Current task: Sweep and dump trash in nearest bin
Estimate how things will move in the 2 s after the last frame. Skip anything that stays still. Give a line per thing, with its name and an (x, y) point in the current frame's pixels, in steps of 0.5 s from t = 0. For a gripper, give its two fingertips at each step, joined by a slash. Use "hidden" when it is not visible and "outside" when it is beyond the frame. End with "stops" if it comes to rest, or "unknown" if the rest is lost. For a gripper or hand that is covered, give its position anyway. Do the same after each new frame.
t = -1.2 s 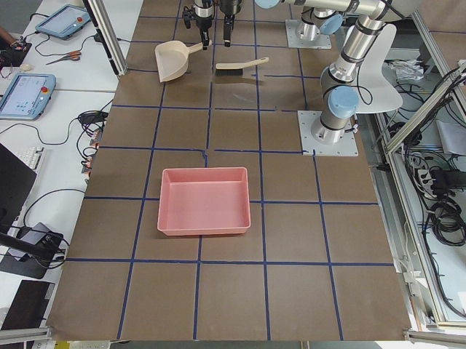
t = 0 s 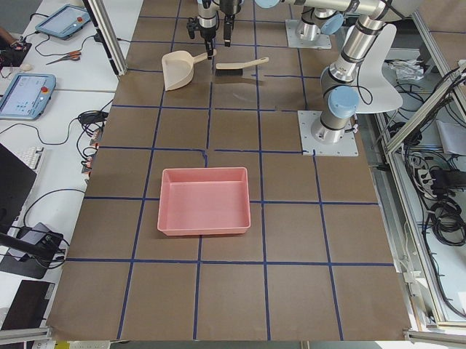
robot's right gripper: (211, 59)/(210, 55) (208, 57)/(206, 47) (205, 34)/(204, 23) (215, 4)/outside outside

